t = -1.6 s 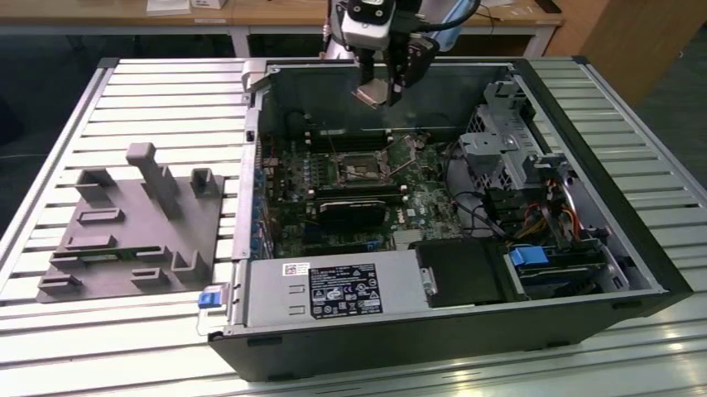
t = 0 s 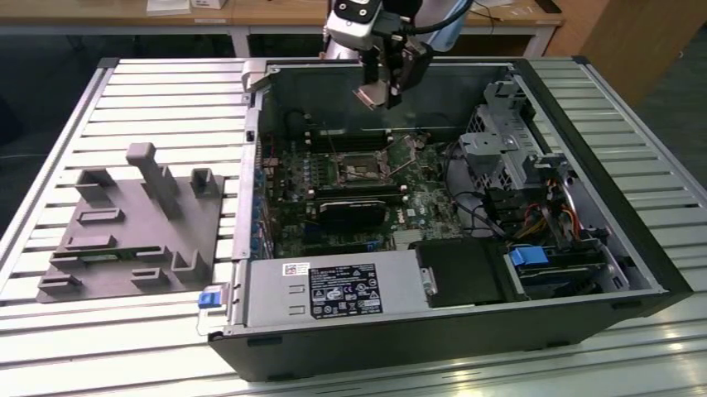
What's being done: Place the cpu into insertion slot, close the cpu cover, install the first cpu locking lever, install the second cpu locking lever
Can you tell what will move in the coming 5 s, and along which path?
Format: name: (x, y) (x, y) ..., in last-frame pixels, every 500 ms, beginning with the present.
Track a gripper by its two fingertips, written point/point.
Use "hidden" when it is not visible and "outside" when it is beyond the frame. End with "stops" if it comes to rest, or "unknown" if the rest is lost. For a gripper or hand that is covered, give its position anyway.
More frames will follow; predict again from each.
silver CPU chip: (376, 95) (376, 96) (377, 98) (377, 103) (373, 107) (373, 110) (373, 114) (373, 118) (373, 121) (372, 125) (371, 130)
gripper: (390, 120)/(371, 101) (389, 122)/(372, 102) (388, 124)/(373, 104) (387, 129)/(374, 109) (384, 134)/(372, 114) (382, 138)/(373, 117) (381, 142)/(374, 121) (379, 146)/(374, 125) (378, 149)/(373, 128) (378, 153)/(373, 132) (378, 158)/(373, 137)

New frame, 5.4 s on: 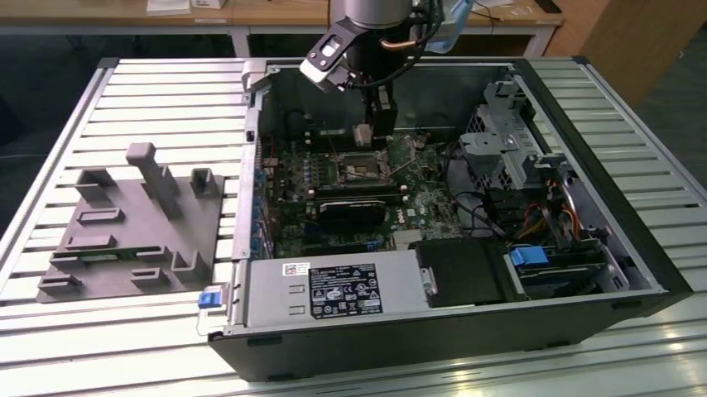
silver CPU chip: (370, 133) (370, 137) (370, 141) (369, 144) (369, 146) (368, 147) (368, 148) stops
gripper: (377, 161)/(372, 141) (377, 165)/(372, 144) (377, 167)/(372, 147) (376, 171)/(371, 151) (376, 173)/(371, 153) (376, 174)/(371, 154) (375, 175)/(371, 155) (375, 176)/(370, 156) stops

